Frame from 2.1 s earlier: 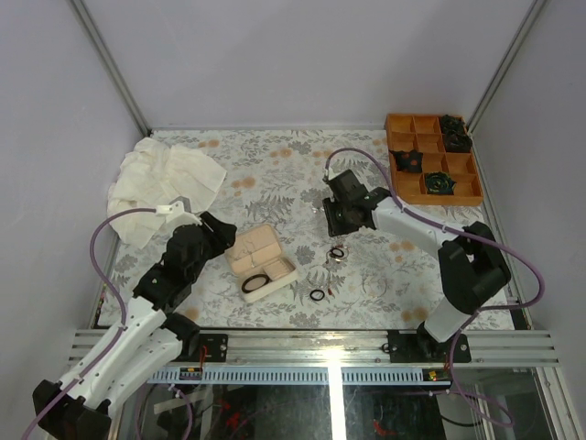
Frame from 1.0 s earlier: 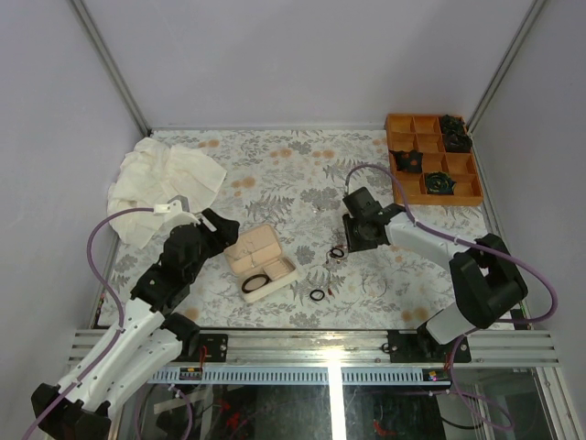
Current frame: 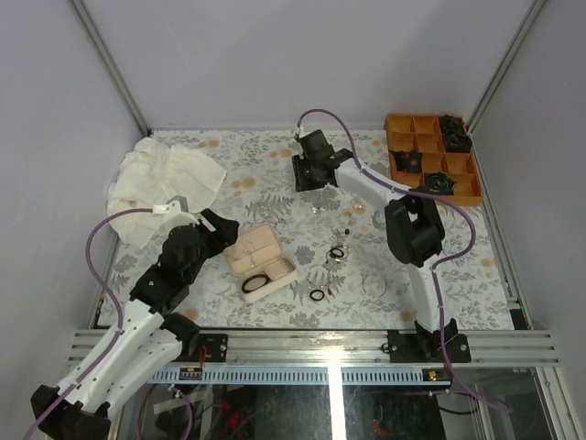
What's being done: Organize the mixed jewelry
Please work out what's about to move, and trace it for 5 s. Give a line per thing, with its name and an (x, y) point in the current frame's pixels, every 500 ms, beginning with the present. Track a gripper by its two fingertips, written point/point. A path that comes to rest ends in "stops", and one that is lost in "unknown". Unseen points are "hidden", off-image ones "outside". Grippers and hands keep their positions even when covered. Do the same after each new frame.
robot's right gripper: (297, 190)/(305, 188) (284, 209)/(290, 206) (286, 209)/(292, 206) (288, 209)/(289, 208) (292, 207)/(292, 207) (290, 205)/(293, 203) (287, 209)/(293, 206) (288, 215)/(294, 212) (288, 214)/(293, 211) (291, 210)/(292, 210) (292, 209)/(292, 209)

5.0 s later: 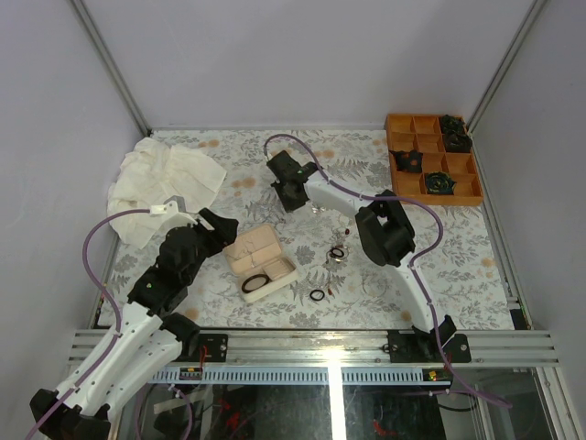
robot's left gripper: (217, 229)/(235, 219) (217, 229)/(235, 219) (217, 229)/(235, 219) (217, 229)/(235, 219) (217, 229)/(235, 219) (217, 229)/(235, 219) (220, 226)/(236, 218) (241, 224)/(254, 218) (255, 203)/(268, 201) (269, 204)/(280, 205) (275, 200)/(288, 201)
robot's right gripper: (292, 209)/(292, 209) (285, 211)/(298, 205) (285, 212)/(295, 207) (290, 210)/(292, 209) (294, 208)/(294, 208) (299, 204)/(299, 204) (299, 197)/(299, 197) (298, 196)/(298, 196) (297, 194)/(297, 194) (293, 189)/(293, 189) (292, 189)/(292, 189)

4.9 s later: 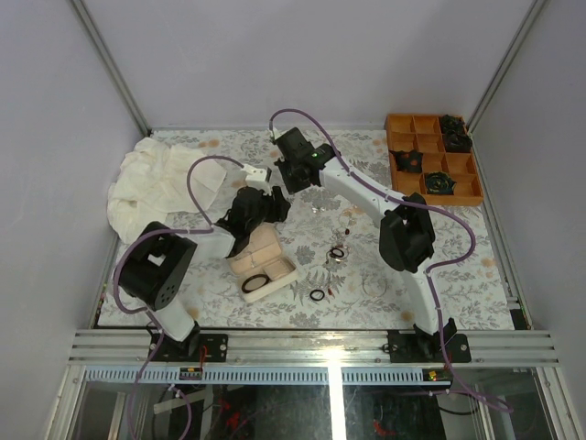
thin silver chain necklace: (287, 203) (287, 203) (286, 205) (284, 207) (282, 204) (279, 202) (276, 202) stops
robot's left gripper: (275, 199)/(288, 200) (274, 200)/(286, 201) (276, 194)/(286, 194) (279, 189)/(281, 188) (275, 182)/(275, 182) (269, 171)/(269, 171) stops
robot's right gripper: (292, 189)/(292, 189) (293, 188)/(293, 188) (292, 189)/(292, 189) (292, 189)/(292, 189) (292, 185)/(292, 185) (292, 181)/(294, 181) (285, 191)/(292, 189) (273, 193)/(281, 193) (269, 192)/(278, 191) (267, 197)/(274, 197) (266, 200)/(274, 199)

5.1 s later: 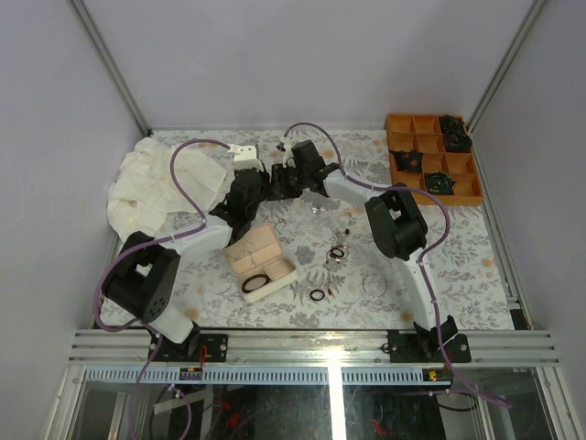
thin silver chain necklace: (273, 203) (271, 200) (271, 199) (270, 197) (269, 195) (271, 190) (273, 185) (277, 176) (281, 164) (286, 162) (288, 161)
robot's left gripper: (266, 172)/(266, 172) (265, 168)/(265, 168) (264, 169)/(264, 169) (263, 168)/(263, 168) (257, 166)/(257, 166) (247, 160)/(247, 160) (237, 156)/(237, 156) (236, 148)/(236, 148) (235, 133)/(235, 133) (233, 129)/(233, 129) (246, 145)/(246, 145)
robot's right gripper: (266, 200)/(274, 199) (262, 188)/(271, 187) (259, 186)/(266, 184) (257, 187)/(261, 186) (257, 175)/(257, 175) (260, 160)/(260, 160) (264, 149)/(264, 149) (264, 135)/(264, 135) (269, 110)/(269, 110) (281, 106)/(281, 106) (286, 144)/(286, 144)

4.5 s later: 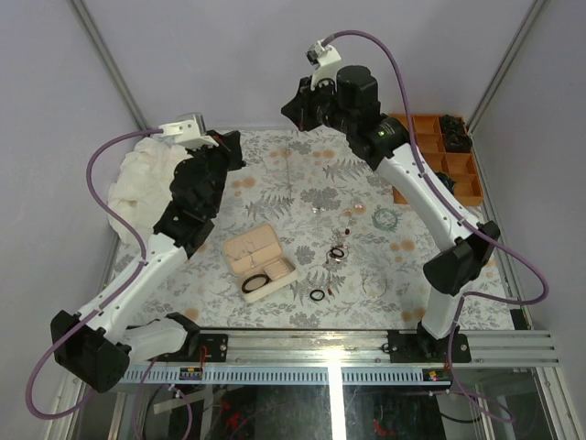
thin silver chain necklace: (287, 162) (288, 161) (288, 163) (285, 176) (287, 171) (287, 177) (286, 172) (284, 155) (282, 138) (281, 159) (280, 178)
robot's left gripper: (233, 129)/(233, 129) (247, 146)/(247, 146) (239, 119)/(239, 119) (259, 185)/(259, 185) (249, 122)/(249, 122) (259, 155)/(259, 155) (254, 118)/(254, 118) (242, 99)/(243, 99) (239, 86)/(239, 86) (245, 147)/(245, 147) (251, 149)/(251, 149)
robot's right gripper: (282, 109)/(282, 109) (286, 146)/(286, 146) (291, 111)/(291, 111) (302, 200)/(302, 200) (301, 125)/(301, 125) (305, 164)/(305, 164) (305, 145)/(305, 145) (301, 118)/(301, 118) (299, 101)/(299, 101) (294, 162)/(294, 162) (299, 164)/(299, 164)

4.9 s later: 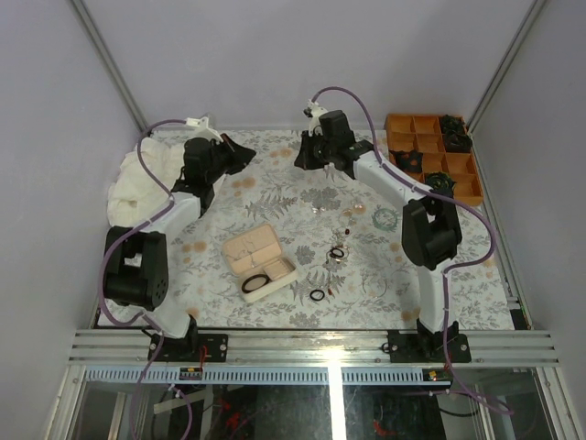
thin silver chain necklace: (279, 179) (284, 174) (288, 170) (287, 170) (278, 185) (279, 195) (280, 197) (278, 198) (273, 200) stops
robot's left gripper: (249, 147)/(249, 147) (259, 152)/(259, 152) (264, 148)/(264, 148) (262, 136)/(262, 136) (249, 140)/(249, 140) (249, 142)/(249, 142) (248, 143)/(248, 143) (247, 142)/(247, 142) (236, 145)/(236, 145) (231, 147)/(231, 147) (229, 146)/(229, 146)
robot's right gripper: (296, 163)/(296, 163) (306, 155)/(306, 155) (314, 151)/(315, 151) (307, 158)/(311, 159) (280, 180)/(284, 179) (289, 197)/(299, 193) (289, 202)/(297, 198) (295, 201)/(295, 201) (279, 199)/(288, 195) (269, 200)/(283, 193) (272, 208)/(282, 202)

